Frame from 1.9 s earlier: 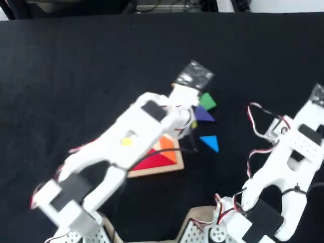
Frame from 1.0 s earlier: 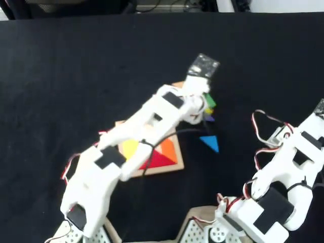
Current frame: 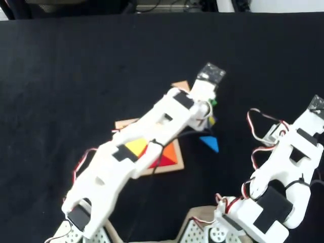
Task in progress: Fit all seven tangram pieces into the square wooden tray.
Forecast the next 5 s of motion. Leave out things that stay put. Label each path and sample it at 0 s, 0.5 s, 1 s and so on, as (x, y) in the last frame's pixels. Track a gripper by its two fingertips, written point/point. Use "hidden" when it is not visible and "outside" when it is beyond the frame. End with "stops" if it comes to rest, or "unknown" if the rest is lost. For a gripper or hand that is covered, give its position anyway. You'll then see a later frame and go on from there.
purple triangle: hidden hidden (201, 115) hidden hidden (194, 115) stops
left gripper: (209, 121)/(193, 115) (212, 118)/(195, 111) (214, 116)/(196, 109) (208, 119)/(197, 111) (194, 106)/(183, 99) (185, 104)/(174, 97) (189, 110)/(175, 104) (197, 113)/(181, 107) (203, 116)/(186, 109) (206, 115)/(188, 108) (204, 113)/(188, 107)
right gripper: (276, 139)/(282, 143) (276, 139)/(282, 143) (273, 136)/(280, 140) (273, 136)/(280, 140) (273, 136)/(280, 140) (273, 136)/(280, 140) (271, 135)/(278, 139) stops

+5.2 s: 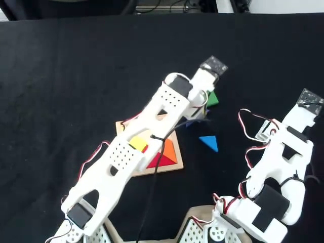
purple triangle: (194, 115) (194, 115) (194, 115) (194, 115) (193, 115) (191, 115) (188, 117) stops
green square: (208, 98) (208, 98) (208, 98) (208, 98) (208, 98) (207, 95) (203, 82) stops
left gripper: (202, 113)/(186, 107) (202, 111)/(186, 105) (203, 114)/(187, 107) (203, 113)/(187, 106) (202, 112)/(186, 106) (200, 115)/(185, 108) (199, 115)/(183, 107) (191, 107)/(174, 100) (192, 110)/(174, 104) (195, 114)/(178, 107) (195, 118)/(179, 112)

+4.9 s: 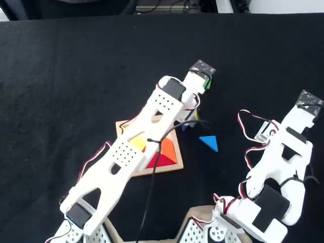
purple triangle: (188, 118) (187, 119) (187, 119) (187, 119) (187, 119) (187, 119) hidden hidden hidden (151, 146) (158, 131)
left gripper: (195, 118)/(179, 112) (195, 118)/(179, 111) (194, 117)/(179, 111) (195, 119)/(179, 112) (196, 120)/(180, 113) (194, 122)/(182, 114) (193, 122)/(184, 114) (194, 120)/(185, 112) (169, 135)/(168, 125) (144, 149)/(150, 138) (153, 131)/(158, 122)

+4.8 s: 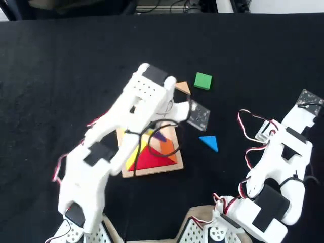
purple triangle: (156, 133) (161, 127) (162, 129) (162, 131) (160, 130) (160, 129) (160, 128) (160, 128) (160, 129) (160, 129) hidden
left gripper: (150, 133)/(156, 125) (156, 128)/(161, 119) (157, 129)/(162, 120) (156, 131)/(162, 122) (155, 130)/(160, 122) (154, 130)/(159, 121) (156, 128)/(159, 119) (159, 123)/(159, 113) (166, 119)/(161, 109) (127, 96)/(117, 92) (91, 117)/(82, 117)
right gripper: (268, 136)/(275, 140) (268, 136)/(275, 140) (268, 136)/(275, 140) (268, 136)/(275, 140) (268, 136)/(275, 140) (268, 136)/(275, 140) (268, 136)/(275, 140) (268, 136)/(275, 140) (268, 136)/(275, 140) (242, 124)/(250, 124) (186, 127)/(193, 125)

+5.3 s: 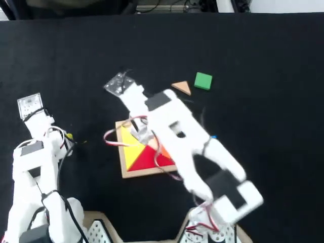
left gripper: (71, 138)/(64, 138) (75, 136)/(68, 137) (75, 136)/(68, 137) (75, 136)/(68, 137) (75, 136)/(68, 137) (77, 136)/(70, 137) stops
right gripper: (149, 133)/(155, 128) (150, 124)/(156, 119) (154, 122)/(160, 118) (158, 121)/(163, 117) (161, 120)/(167, 116) (200, 116)/(208, 113) (212, 116)/(220, 114) (189, 95)/(198, 90) (181, 92)/(192, 83) (182, 92)/(190, 83) (185, 86)/(190, 78)

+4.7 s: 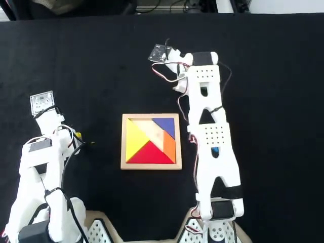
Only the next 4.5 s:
small tan triangle: (183, 88) (186, 78) (164, 104) hidden hidden (158, 139) (157, 137) stops
right gripper: (183, 92)/(188, 84) (186, 82)/(191, 74) (165, 108)/(169, 100) (158, 139)/(159, 131) (159, 142)/(159, 133) (160, 143)/(159, 134) (159, 141)/(158, 132) (159, 137)/(159, 126) (161, 126)/(163, 116) (164, 124)/(166, 115)

